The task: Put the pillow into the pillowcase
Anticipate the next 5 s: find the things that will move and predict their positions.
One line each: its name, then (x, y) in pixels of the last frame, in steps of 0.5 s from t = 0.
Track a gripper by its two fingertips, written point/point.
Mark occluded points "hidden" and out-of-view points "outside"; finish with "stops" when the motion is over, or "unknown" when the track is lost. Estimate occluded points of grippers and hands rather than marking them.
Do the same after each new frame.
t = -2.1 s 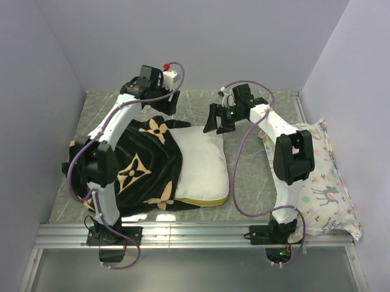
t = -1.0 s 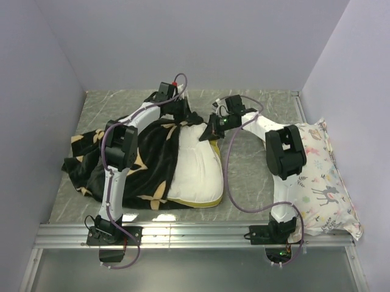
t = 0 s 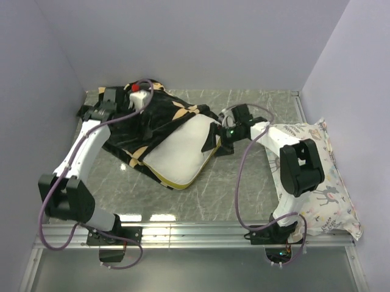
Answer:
white pillow with yellow edge: (165, 136) (159, 135) (155, 131) (151, 126) (135, 141) (137, 144) stops
black pillowcase with tan flowers: (140, 123) (140, 121) (140, 119) (139, 119) (121, 147) (117, 148) (117, 149) (116, 149) (118, 148) (122, 146) (123, 148)
robot's left gripper: (138, 129)/(152, 135) (128, 164)/(143, 171) (135, 155)/(143, 160) (163, 157)/(163, 157) (164, 171)/(164, 172) (153, 135)/(160, 141) (146, 114)/(158, 116) (157, 112)/(158, 112) (194, 106)/(194, 106) (161, 100)/(175, 100) (128, 145)/(137, 147)
robot's right gripper: (202, 151)/(214, 156) (182, 175)/(193, 178) (183, 165)/(183, 165) (180, 148)/(180, 148) (172, 155)/(172, 155) (180, 152)/(190, 155) (184, 122)/(195, 125) (179, 126)/(185, 128) (180, 127)/(180, 127) (187, 126)/(194, 133) (179, 147)/(186, 151)

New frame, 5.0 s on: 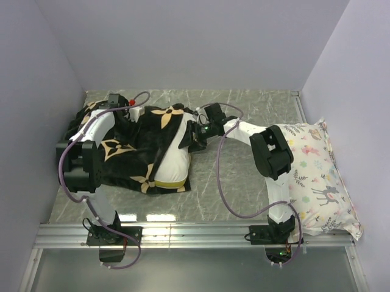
white pillow with yellow edge: (138, 146) (140, 146) (150, 140) (150, 142) (150, 144) (151, 159) (152, 165) (152, 167) (153, 167) (153, 159) (149, 153)
black pillowcase with tan flowers: (123, 148) (126, 142) (128, 142) (128, 143) (132, 148) (128, 166) (131, 171) (131, 172) (132, 171) (139, 157) (131, 155)
robot's left gripper: (129, 145)/(137, 147) (176, 139)/(176, 139) (169, 131)/(174, 134) (133, 158)/(145, 168) (171, 173)/(171, 173) (173, 162)/(175, 166) (131, 128)/(149, 132) (139, 133)/(156, 133) (176, 125)/(176, 125) (197, 115)/(203, 115) (149, 119)/(162, 120)
robot's right gripper: (179, 147)/(186, 151) (180, 149)/(180, 149) (190, 138)/(190, 138) (192, 145)/(200, 150) (185, 156)/(185, 156) (195, 157)/(195, 157) (197, 162)/(204, 161) (192, 130)/(201, 134) (189, 136)/(189, 136) (194, 135)/(194, 135) (196, 132)/(199, 135)

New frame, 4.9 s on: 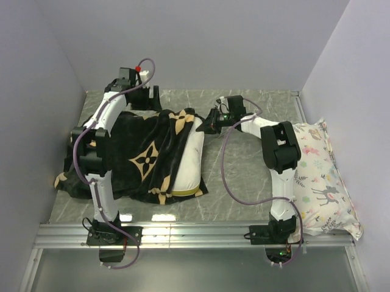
white pillow with yellow edge: (149, 153) (150, 153) (152, 138) (151, 135) (150, 134) (148, 136) (146, 141) (145, 143) stops
black pillowcase with tan flowers: (129, 156) (136, 153) (138, 136) (138, 133) (137, 132) (142, 136) (140, 142) (138, 144) (138, 144) (144, 145) (148, 146)
robot's left gripper: (148, 110)/(163, 110) (183, 123)/(183, 123) (197, 111)/(204, 113) (132, 138)/(147, 146) (151, 172)/(157, 177) (192, 162)/(192, 162) (153, 141)/(162, 149) (158, 112)/(172, 121) (159, 115)/(174, 122) (150, 119)/(166, 124) (142, 122)/(158, 126)
robot's right gripper: (197, 130)/(197, 131) (194, 139)/(194, 139) (203, 119)/(207, 123) (197, 142)/(205, 147) (186, 156)/(187, 156) (179, 140)/(179, 140) (184, 153)/(188, 157) (212, 154)/(218, 155) (201, 157)/(209, 157) (209, 160)/(209, 160) (234, 170)/(234, 170)

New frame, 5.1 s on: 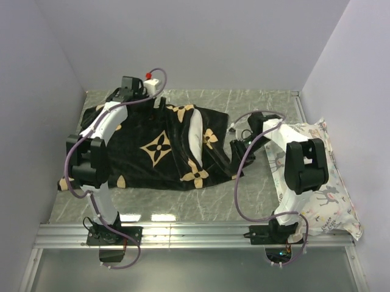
white pillow with yellow edge: (147, 145) (147, 145) (147, 145) (138, 153) (137, 155) (138, 155) (138, 154) (139, 152) (154, 143) stops
black pillowcase with tan flowers: (149, 145) (150, 147) (150, 147) (149, 156) (148, 158) (147, 158) (146, 156) (142, 155) (156, 148) (157, 142) (157, 144)
robot's left gripper: (152, 114)/(167, 120) (182, 114)/(194, 124) (190, 123)/(202, 132) (173, 142)/(182, 150) (177, 137)/(190, 151) (175, 143)/(190, 155) (181, 145)/(181, 146) (179, 142)/(179, 142) (200, 128)/(200, 128) (197, 123)/(198, 123) (192, 126)/(192, 126)
robot's right gripper: (230, 170)/(235, 170) (225, 113)/(238, 114) (214, 123)/(222, 123) (234, 137)/(234, 137) (232, 132)/(238, 132) (224, 137)/(232, 140) (211, 155)/(219, 158) (214, 143)/(221, 145) (205, 149)/(205, 149) (193, 131)/(207, 140) (217, 139)/(217, 139)

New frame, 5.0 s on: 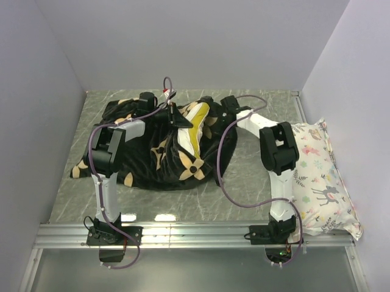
white pillow with yellow edge: (153, 140) (149, 143) (146, 141) (145, 141) (143, 142) (143, 143) (144, 144) (147, 142) (152, 140) stops
black pillowcase with tan flowers: (157, 144) (152, 146) (150, 145) (148, 144) (146, 144) (146, 145) (147, 146) (150, 144) (152, 141) stops
robot's left gripper: (192, 126)/(192, 126) (190, 130)/(190, 130) (188, 128)/(189, 128) (187, 127)/(187, 126) (179, 138)/(179, 138) (182, 155)/(182, 155) (186, 151)/(186, 151) (184, 129)/(192, 132) (185, 128)/(198, 140) (189, 147)/(196, 153) (194, 148)/(194, 148)
robot's right gripper: (217, 139)/(217, 139) (223, 140)/(223, 141) (192, 141)/(203, 144) (195, 148)/(196, 148) (219, 140)/(219, 140) (207, 127)/(207, 127) (205, 126)/(205, 126) (211, 119)/(211, 119) (211, 130)/(211, 130) (212, 128)/(212, 128) (210, 136)/(219, 141)

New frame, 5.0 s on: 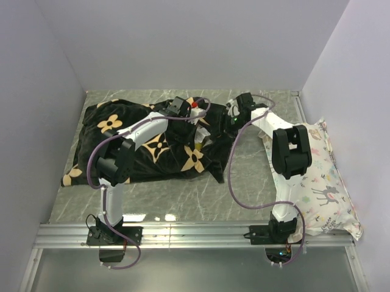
white pillow with yellow edge: (150, 139) (151, 138) (154, 135) (156, 136) (155, 138) (152, 139) (141, 146) (142, 148) (142, 148) (144, 145) hidden
black pillowcase with tan flowers: (151, 140) (151, 139) (151, 137) (153, 138) (154, 140) (154, 140) (150, 148) (151, 149) (151, 149) (151, 145) (155, 139)
robot's left gripper: (194, 148)/(194, 148) (195, 145)/(195, 145) (198, 133)/(198, 133) (188, 137)/(201, 141) (181, 134)/(189, 148) (195, 150)/(195, 150) (175, 154)/(177, 161) (171, 133)/(181, 141) (176, 144)/(176, 144) (186, 126)/(186, 126) (208, 112)/(210, 113)
robot's right gripper: (210, 138)/(218, 143) (204, 153)/(204, 153) (203, 144)/(203, 144) (208, 138)/(208, 138) (210, 147)/(210, 147) (206, 151)/(206, 151) (190, 162)/(194, 162) (203, 139)/(204, 140) (187, 148)/(188, 149) (177, 134)/(180, 135) (235, 114)/(242, 116)

